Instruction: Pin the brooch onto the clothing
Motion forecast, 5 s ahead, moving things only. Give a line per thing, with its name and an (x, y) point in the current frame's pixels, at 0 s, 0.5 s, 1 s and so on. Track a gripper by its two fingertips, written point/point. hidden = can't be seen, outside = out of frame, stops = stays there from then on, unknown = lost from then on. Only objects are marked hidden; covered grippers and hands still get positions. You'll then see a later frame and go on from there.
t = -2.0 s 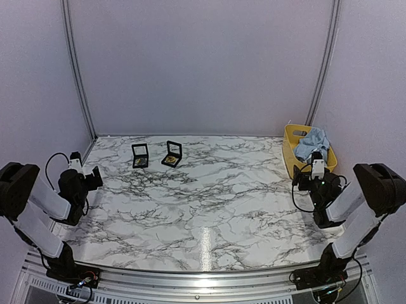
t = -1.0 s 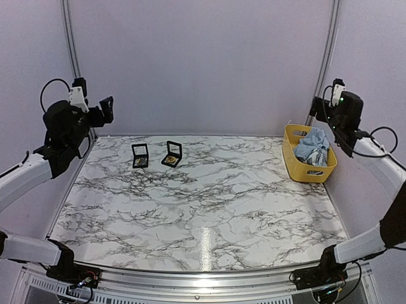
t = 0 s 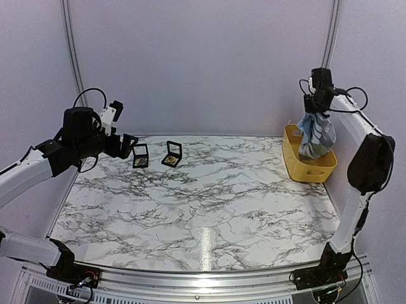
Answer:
light blue printed T-shirt: (316, 135) (243, 134) (223, 200) (223, 196) (221, 170) (220, 145) (221, 142) (226, 175) (236, 175) (241, 171) (236, 172)
robot's left gripper: (115, 130)/(137, 140) (113, 125)/(135, 133) (158, 156)/(175, 169) (166, 190)/(180, 204) (168, 203)/(172, 206) (163, 156)/(164, 156) (112, 70)/(112, 70) (199, 77)/(199, 77) (204, 143)/(218, 157) (218, 179)/(223, 196) (218, 190)/(218, 190)
robot's right gripper: (313, 106)/(314, 106) (262, 102)/(263, 102) (260, 164)/(274, 163) (222, 190)/(233, 185) (232, 197)/(232, 197) (270, 100)/(270, 100) (349, 49)/(349, 49) (300, 136)/(300, 136) (287, 168)/(287, 168) (279, 130)/(280, 130) (264, 142)/(281, 141)

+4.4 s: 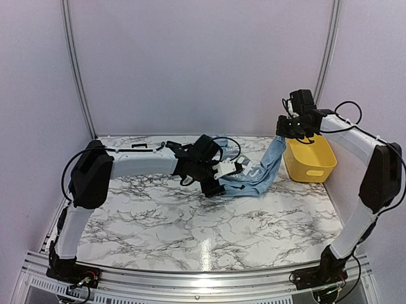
light blue printed T-shirt: (242, 171) (237, 172) (231, 173) (227, 178) (224, 201) (238, 166) (251, 131) (247, 153) (243, 175) (242, 182) (243, 182)
robot's left gripper: (219, 176)/(224, 193) (218, 188)/(218, 188) (217, 186)/(217, 186) (210, 198)/(210, 198) (188, 205)/(188, 205) (200, 117)/(200, 117) (210, 58)/(210, 58) (210, 169)/(210, 173) (173, 185)/(182, 200) (140, 177)/(159, 182) (136, 174)/(155, 178)
robot's right gripper: (281, 131)/(281, 131) (265, 138)/(283, 138) (255, 197)/(269, 198) (249, 195)/(249, 195) (268, 178)/(268, 178) (282, 125)/(282, 125) (295, 52)/(295, 52) (284, 159)/(284, 159) (285, 199)/(301, 200) (200, 193)/(216, 186) (193, 199)/(193, 199)

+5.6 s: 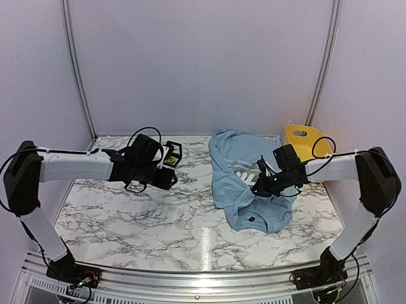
light blue printed T-shirt: (251, 181) (251, 181) (248, 182) (234, 188) (224, 192) (226, 192) (228, 192) (229, 193) (230, 197) (226, 207) (225, 207)
robot's left gripper: (165, 177)/(177, 181) (216, 199)/(225, 212) (213, 203)/(213, 203) (149, 213)/(149, 213) (121, 201)/(133, 216) (162, 187)/(174, 201) (179, 224)/(186, 247) (188, 230)/(190, 239) (187, 235)/(187, 235) (165, 245)/(165, 245) (164, 245)/(166, 251)
robot's right gripper: (249, 192)/(249, 192) (249, 191)/(249, 191) (249, 171)/(257, 173) (291, 179)/(301, 182) (290, 197)/(298, 198) (287, 196)/(294, 197) (295, 198)/(295, 198) (312, 212)/(312, 212) (316, 220)/(325, 221) (306, 206)/(314, 207) (293, 207)/(296, 207)

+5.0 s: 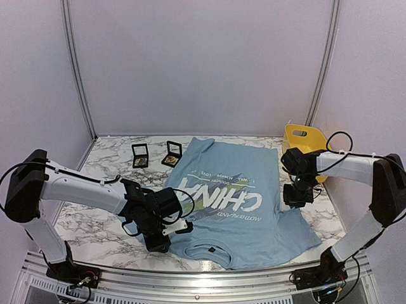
light blue printed T-shirt: (225, 207) (223, 209) (223, 213) stops
robot's left gripper: (163, 245)/(166, 252) (164, 211)/(170, 219) (159, 230)/(167, 237) (164, 226)/(173, 234) (188, 151)/(196, 157) (183, 155)/(189, 162) (175, 153)/(182, 159) (177, 148)/(185, 154) (177, 148)/(185, 155) (176, 136)/(186, 143) (164, 139)/(175, 146)
robot's right gripper: (292, 206)/(294, 206) (246, 211)/(246, 211) (226, 248)/(226, 248) (232, 219)/(232, 219) (264, 161)/(264, 161) (272, 164)/(272, 164) (278, 163)/(278, 163) (271, 153)/(271, 153) (269, 157)/(269, 157) (280, 158)/(280, 158) (265, 145)/(265, 145)

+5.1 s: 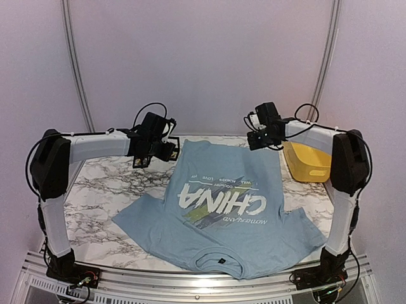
round brooch with white back: (140, 162) (140, 162) hidden hidden hidden hidden hidden hidden (200, 167) (200, 167) (205, 162)
robot's left gripper: (158, 145)/(171, 151) (130, 149)/(148, 151) (136, 157)/(152, 160) (137, 160)/(148, 162) (138, 162)/(146, 164) (137, 160)/(145, 161) (164, 155)/(171, 161) (200, 166)/(203, 176) (203, 164)/(205, 175) (202, 164)/(205, 175) (200, 161)/(205, 181)
robot's right gripper: (254, 144)/(254, 144) (227, 164)/(240, 163) (226, 165)/(239, 163) (227, 165)/(240, 163) (228, 164)/(242, 162) (228, 163)/(242, 161) (226, 150)/(238, 151) (218, 161)/(223, 165) (205, 172)/(207, 173) (203, 171)/(203, 172) (203, 172)/(203, 172)

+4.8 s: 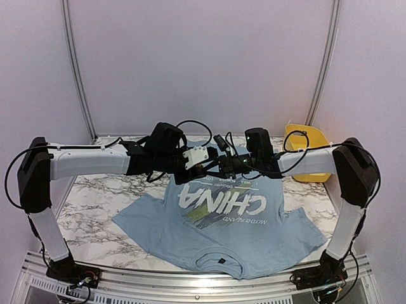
round brooch with white back: (200, 167) (215, 151) (229, 134) (219, 135) (211, 135) (210, 135) (209, 134) (207, 136) (204, 128) (204, 120) (204, 119)
robot's left gripper: (202, 164)/(205, 175) (196, 146)/(205, 171) (184, 130)/(196, 142) (196, 127)/(204, 130) (205, 126)/(209, 126) (210, 132)/(212, 132) (209, 130)/(209, 130) (204, 133)/(204, 133) (200, 122)/(200, 123) (201, 115)/(201, 115) (202, 115)/(202, 115)
robot's right gripper: (202, 172)/(202, 172) (219, 154)/(219, 154) (235, 136)/(235, 136) (223, 133)/(223, 133) (217, 137)/(217, 137) (216, 136)/(216, 136) (215, 135)/(215, 135) (215, 139)/(220, 121) (231, 121)/(246, 102) (208, 139)/(209, 134) (205, 126)/(205, 125)

